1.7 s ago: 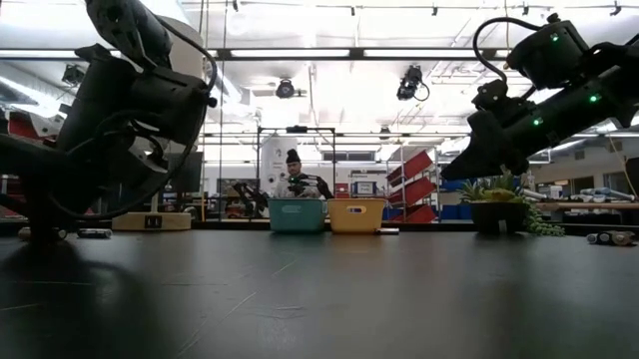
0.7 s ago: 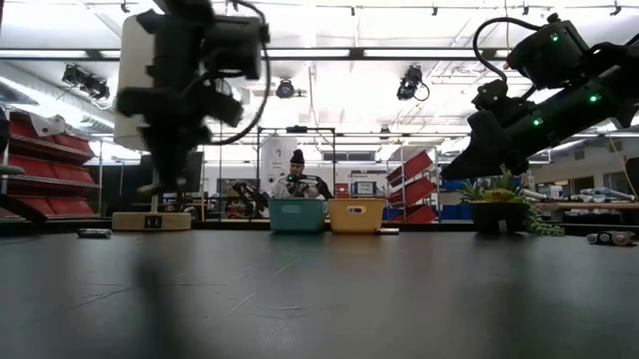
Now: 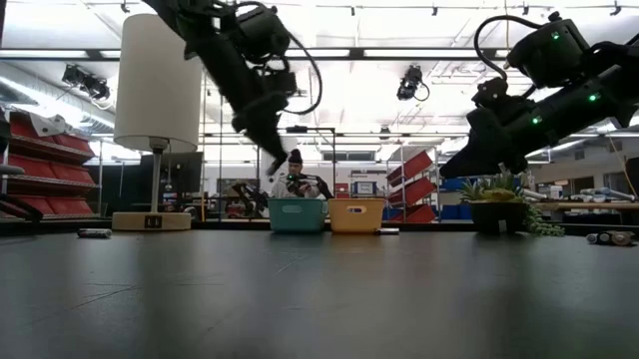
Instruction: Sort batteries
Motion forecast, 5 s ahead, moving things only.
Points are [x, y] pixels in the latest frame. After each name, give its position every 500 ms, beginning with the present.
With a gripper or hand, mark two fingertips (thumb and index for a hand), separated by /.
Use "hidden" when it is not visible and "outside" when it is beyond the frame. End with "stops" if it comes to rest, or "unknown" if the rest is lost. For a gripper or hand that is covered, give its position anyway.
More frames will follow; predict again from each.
dark cylindrical battery: [277, 166] [297, 176] [318, 186] hidden hidden hidden hidden hidden hidden hidden hidden
left gripper: [281, 162]/[285, 159] [301, 170]/[302, 167] [321, 177]/[318, 176] [320, 181]/[315, 178] [318, 184]/[311, 180] [314, 172]/[307, 168] [295, 142]/[291, 139] [204, 160]/[208, 157] [99, 153]/[104, 150] outside outside
right gripper: [440, 177]/[440, 172] [440, 177]/[440, 172] [440, 177]/[440, 172] [440, 177]/[440, 172] [440, 177]/[440, 172] [440, 176]/[440, 171] [440, 176]/[440, 171] [439, 175]/[439, 170] [439, 174]/[439, 169] [436, 164]/[436, 159] [433, 154]/[433, 149]

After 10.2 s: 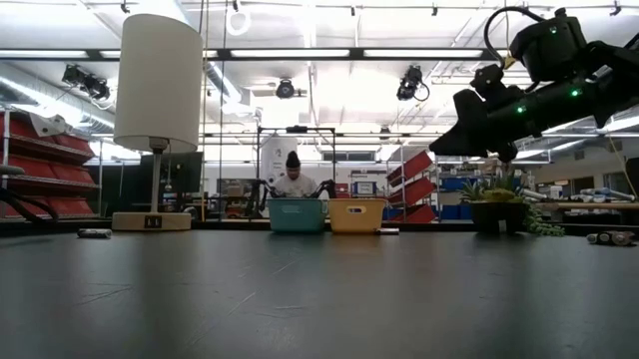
black and silver battery: [95, 233] [95, 233] [95, 233] [95, 233] [95, 233] [95, 233] [98, 233] [98, 233] [112, 233] [131, 232] [153, 231]
black and copper battery: hidden hidden hidden hidden hidden hidden hidden [43, 233] [74, 232] [92, 232] [81, 232]
left gripper: outside outside outside outside outside outside outside [58, 177]/[66, 174] [104, 193]/[129, 190] [131, 211]/[164, 207] [113, 224]/[133, 217]
right gripper: [429, 151]/[429, 146] [429, 151]/[429, 146] [429, 152]/[429, 147] [429, 152]/[429, 147] [430, 154]/[430, 149] [430, 156]/[430, 151] [431, 162]/[431, 157] stops

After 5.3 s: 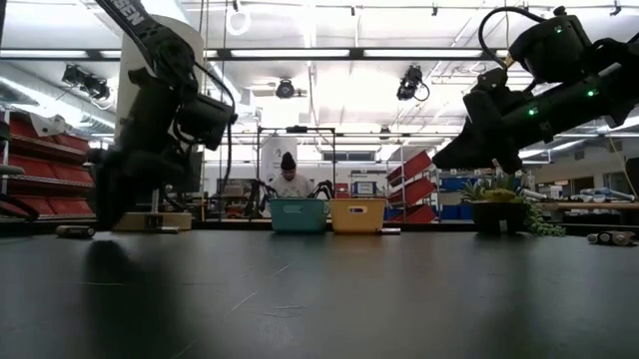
black and silver battery: [166, 230] [185, 229] [201, 228] [213, 228] [223, 227] [230, 226] stops
black and copper battery: [75, 232] [72, 232] [65, 232] [67, 232] [137, 220] [232, 194] hidden hidden hidden hidden hidden
left gripper: [102, 231]/[114, 223] [73, 230]/[90, 223] [57, 241]/[77, 232] [68, 240]/[80, 235] [143, 224]/[149, 221] [236, 195]/[242, 191] [278, 181]/[279, 178] [294, 179]/[288, 179] [308, 176]/[296, 178] [325, 174]/[316, 174] [347, 177]/[343, 176]
right gripper: [432, 164]/[432, 159] [432, 164]/[432, 159] [432, 164]/[432, 159] [433, 164]/[433, 159] [433, 165]/[433, 160] [433, 165]/[433, 160] [434, 165]/[434, 160] [434, 167]/[434, 162] [434, 168]/[434, 163] [436, 170]/[436, 165] [439, 177]/[439, 172]

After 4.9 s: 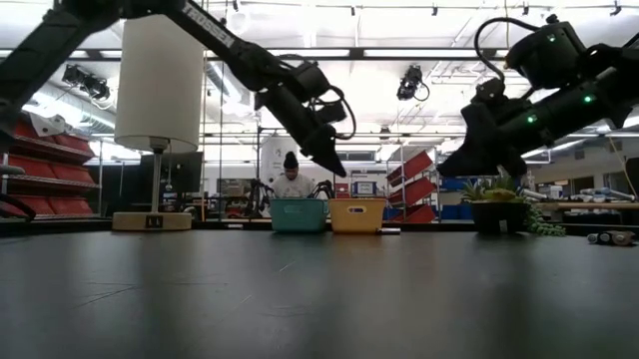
teal plastic bin: [299, 215] [299, 215] [299, 215] [299, 215] [299, 215] [293, 215] [285, 215] [281, 214] stops
yellow plastic bin: [356, 215] [356, 215] [356, 215] [356, 215] [356, 215] [350, 213] [341, 211] [337, 211] stops
left gripper: [344, 177]/[340, 176] [360, 180]/[355, 179] [372, 194]/[367, 192] [368, 196]/[363, 194] [361, 210]/[355, 208] [351, 215]/[345, 212] [340, 215]/[334, 212] [334, 214]/[328, 211] [332, 211]/[326, 209] [322, 213]/[317, 210] [321, 215]/[316, 212]
right gripper: [437, 174]/[437, 169] [437, 178]/[437, 174] [412, 142]/[412, 137] [413, 139]/[413, 134] [415, 147]/[415, 142] stops
human hand: outside outside outside outside [119, 38]/[328, 112] [143, 48]/[276, 98] [141, 55]/[231, 49] [117, 53]/[236, 27] [59, 32]/[284, 47] [7, 10]/[225, 79] [4, 23]/[204, 84]

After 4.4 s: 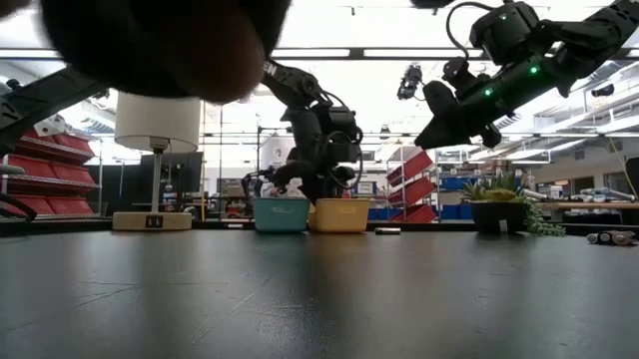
left gripper: [323, 212]/[318, 209] [321, 215]/[316, 212] [320, 217]/[315, 214] [321, 219]/[316, 216] [325, 220]/[320, 218] [329, 221]/[323, 219] [331, 222]/[325, 220] [333, 223]/[327, 221] [334, 223]/[329, 221] [336, 216]/[331, 214] [339, 191]/[334, 189]
human hand: [8, 8]/[230, 78] [5, 20]/[209, 83] [2, 33]/[187, 89] [0, 37]/[161, 89] [0, 31]/[128, 84] [0, 25]/[95, 78] [0, 104]/[74, 148] [0, 182]/[53, 219] [0, 229]/[40, 261] outside outside

